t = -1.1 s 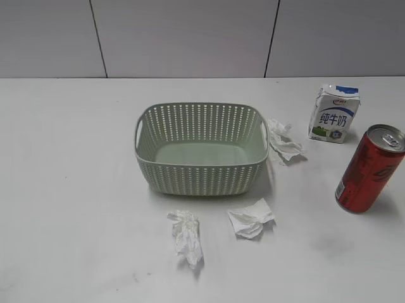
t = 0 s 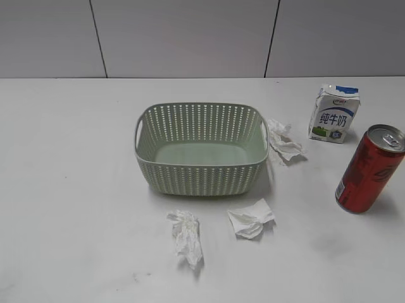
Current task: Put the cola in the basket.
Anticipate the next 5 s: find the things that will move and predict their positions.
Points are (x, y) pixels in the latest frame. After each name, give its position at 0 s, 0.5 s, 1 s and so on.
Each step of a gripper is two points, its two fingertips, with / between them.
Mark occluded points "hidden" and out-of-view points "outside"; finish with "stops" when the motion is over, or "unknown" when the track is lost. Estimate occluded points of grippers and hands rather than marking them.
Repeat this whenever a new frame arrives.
red cola can: (370, 169) (371, 166) (371, 163) (371, 160) (315, 64) (220, 106) (214, 125) (210, 134) stops
robot's right gripper: outside (402, 124)/outside (366, 147)/outside (363, 150)/(396, 147) (308, 39)/(341, 36) (202, 93)/(230, 82) (201, 125)/(226, 113) (190, 127)/(224, 115) (263, 44)/(300, 43) outside outside

